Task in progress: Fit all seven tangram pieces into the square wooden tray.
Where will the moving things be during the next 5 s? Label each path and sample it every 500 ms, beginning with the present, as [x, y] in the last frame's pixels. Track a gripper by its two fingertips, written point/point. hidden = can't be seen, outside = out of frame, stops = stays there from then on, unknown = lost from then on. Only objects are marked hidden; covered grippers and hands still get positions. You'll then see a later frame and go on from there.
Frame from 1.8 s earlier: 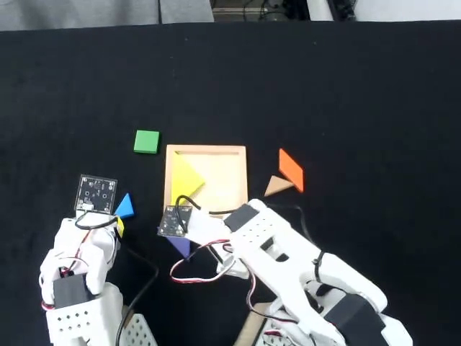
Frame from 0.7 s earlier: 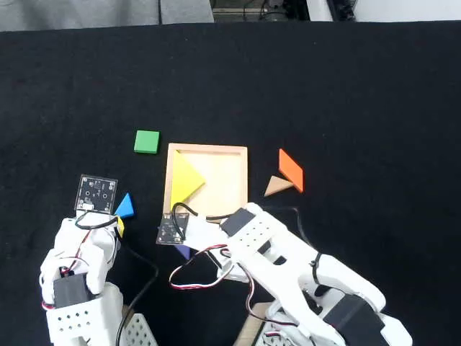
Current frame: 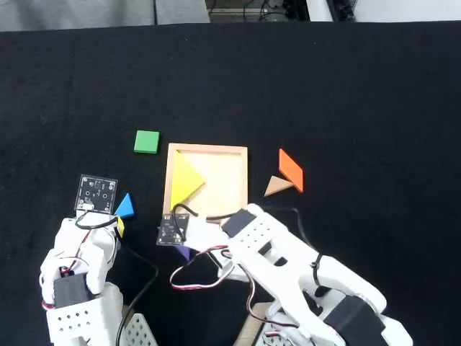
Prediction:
large red triangle: hidden hidden hidden hidden [223, 235] [215, 215] [207, 192] [208, 185] [214, 184] [218, 183] [219, 183]
right gripper: [223, 253]/[224, 223] [221, 252]/[223, 227] [220, 252]/[222, 231] [219, 248]/[221, 228] [222, 244]/[227, 224] [219, 225]/[230, 208] [213, 203]/[228, 189] [212, 194]/[228, 181] [213, 191]/[231, 178] [217, 174]/[234, 162] [223, 163]/[239, 152]

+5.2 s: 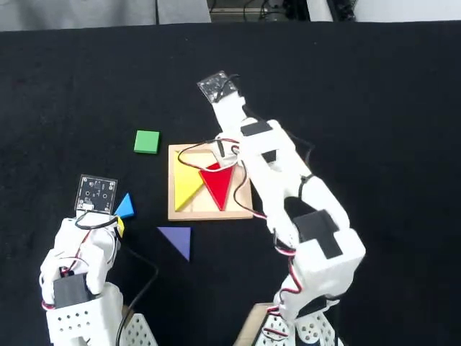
square wooden tray: [209, 181] [210, 189] [212, 197] [212, 197] [212, 197] [212, 197] [220, 199] stops
large yellow triangle: [187, 180] [187, 184] [189, 188] [189, 188] [189, 188] [189, 188] [201, 185] [206, 184] stops
large red triangle: [219, 183] [222, 189] [223, 198] [223, 198] hidden [223, 198] [234, 194] [236, 192] [236, 192] [236, 196] [236, 205]
small tan triangle: hidden hidden hidden hidden [277, 185] [277, 185] [287, 191] [290, 193] hidden hidden hidden
left gripper: [100, 232]/[112, 232] [100, 232]/[112, 232] [100, 232]/[112, 232] [95, 230]/[107, 230] [57, 244]/[68, 240] stops
right gripper: [225, 165]/[241, 155] [228, 172]/[243, 160] [234, 180]/[245, 165] [223, 215]/[225, 195] [224, 218]/[218, 201] [230, 222]/[219, 208] [231, 221]/[221, 204] [218, 217]/[217, 198] [241, 180]/[252, 166] [249, 186]/[263, 173] [244, 196]/[258, 183]

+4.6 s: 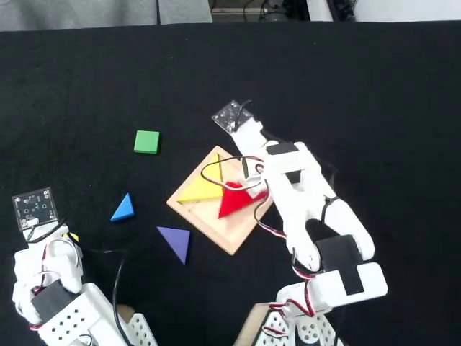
square wooden tray: [224, 200] [222, 202] [221, 205] [220, 206] [222, 205] [223, 203] [220, 200] [218, 197] [217, 195] [216, 196] [212, 200]
large yellow triangle: [206, 184] [205, 185] [204, 187] [203, 189] [202, 190] [200, 191] [197, 191] [193, 192] [192, 192] stops
large red triangle: [236, 197] [235, 207] [235, 217] [235, 221] [239, 218] [241, 214] [239, 208] [237, 202] [236, 200] [234, 202] [224, 213]
purple triangle: [177, 241] [177, 241] [177, 241] [177, 241] [176, 242] [175, 244] [175, 249] [175, 253] stops
right gripper: [249, 190]/[263, 177] [243, 198]/[256, 184] [237, 206]/[250, 192] [235, 204]/[246, 190] [237, 188]/[246, 175] [239, 175]/[244, 162] [232, 171]/[236, 160] [225, 168]/[229, 157] [230, 178]/[233, 166] [237, 197]/[241, 183] [228, 215]/[234, 200]

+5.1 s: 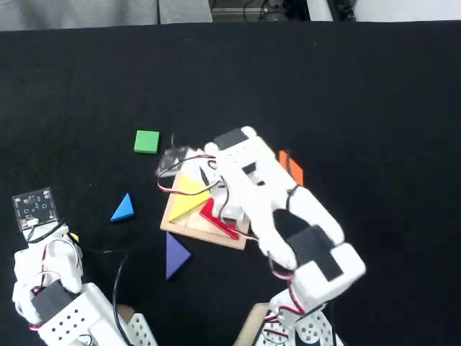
square wooden tray: [211, 201] [211, 201] [211, 201] [204, 201] [192, 202] [180, 202] [170, 201] [168, 201] [168, 200] [163, 203] [156, 207]
large yellow triangle: [188, 194] [188, 194] [188, 194] [181, 196] [168, 199] [156, 203] [146, 204] [144, 202] [144, 202] [139, 202] [132, 203]
large red triangle: [223, 215] [223, 217] [223, 217] [215, 217] [200, 217] [186, 216] [175, 217] [179, 207] [181, 205] [174, 209] [166, 215]
purple triangle: [175, 255] [175, 255] [175, 255] [175, 257] [176, 261] [177, 264] [177, 265] [177, 265] [177, 265] [176, 267] [174, 270]
small blue triangle: [124, 209] [124, 209] [124, 209] [124, 209] [124, 209] [123, 209] [119, 209] [117, 209] [117, 209] [112, 207] [105, 206]
right gripper: [226, 219]/[233, 203] [220, 225]/[230, 208] [219, 230]/[230, 213] [213, 231]/[223, 214] [201, 230]/[211, 213] [190, 229]/[199, 212] [180, 230]/[188, 213] [184, 219]/[195, 202] [202, 204]/[214, 188] [200, 201]/[212, 187] [193, 201]/[204, 189]

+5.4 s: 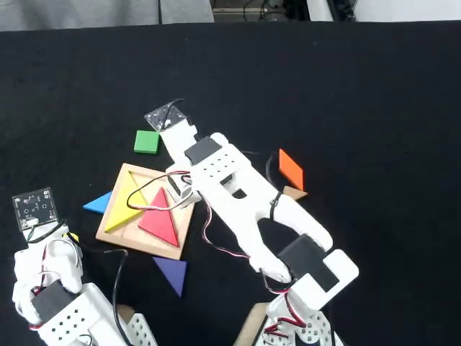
square wooden tray: [151, 210] [151, 210] [151, 210] [174, 208] [205, 180] [197, 185] [198, 186] stops
large yellow triangle: [127, 203] [127, 203] [127, 203] [151, 204] [181, 177] [174, 185] stops
large red triangle: [160, 220] [160, 220] [160, 220] [187, 216] [216, 188] [209, 192] [210, 194] [211, 195] [212, 196] hidden hidden
left gripper: [57, 244]/[68, 240] [57, 244]/[68, 240] [57, 244]/[68, 240] [57, 244]/[68, 240] [57, 244]/[68, 240] [57, 244]/[68, 240] [64, 242]/[75, 239] [70, 240]/[82, 237] stops
right gripper: [187, 200]/[198, 190] [187, 199]/[198, 191] [187, 198]/[197, 192] [209, 187]/[220, 184] [238, 160]/[249, 159] [230, 161]/[241, 158] [232, 176]/[244, 169] [233, 191]/[246, 180] [223, 210]/[238, 195] [207, 216]/[224, 196] [207, 219]/[223, 200]

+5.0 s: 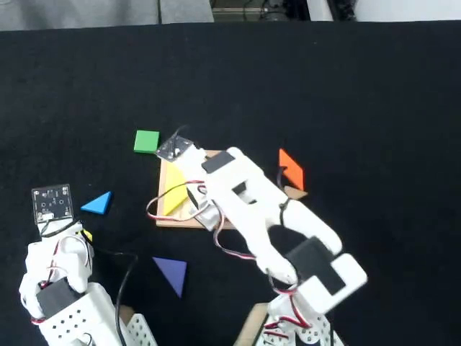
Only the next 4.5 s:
square wooden tray: [200, 189] [194, 190] [192, 189] stops
large yellow triangle: [177, 186] [171, 190] hidden hidden hidden [166, 190] stops
large red triangle: hidden [205, 204] [189, 206] [169, 209] [149, 212] [131, 214] stops
left gripper: [71, 241]/[82, 239] [71, 241]/[82, 239] [71, 241]/[82, 239] [71, 241]/[82, 239] [71, 241]/[82, 239] [71, 241]/[82, 239] [85, 232]/[101, 241] [102, 223]/[120, 244] [114, 216]/[127, 244] [119, 208]/[128, 241]
right gripper: [207, 219]/[223, 200] [204, 216]/[218, 200] [193, 216]/[205, 201] [178, 217]/[191, 202] [164, 218]/[177, 203] [202, 195]/[218, 179] [231, 185]/[248, 173] [253, 177]/[271, 169] [256, 178]/[274, 170] [253, 181]/[271, 173]

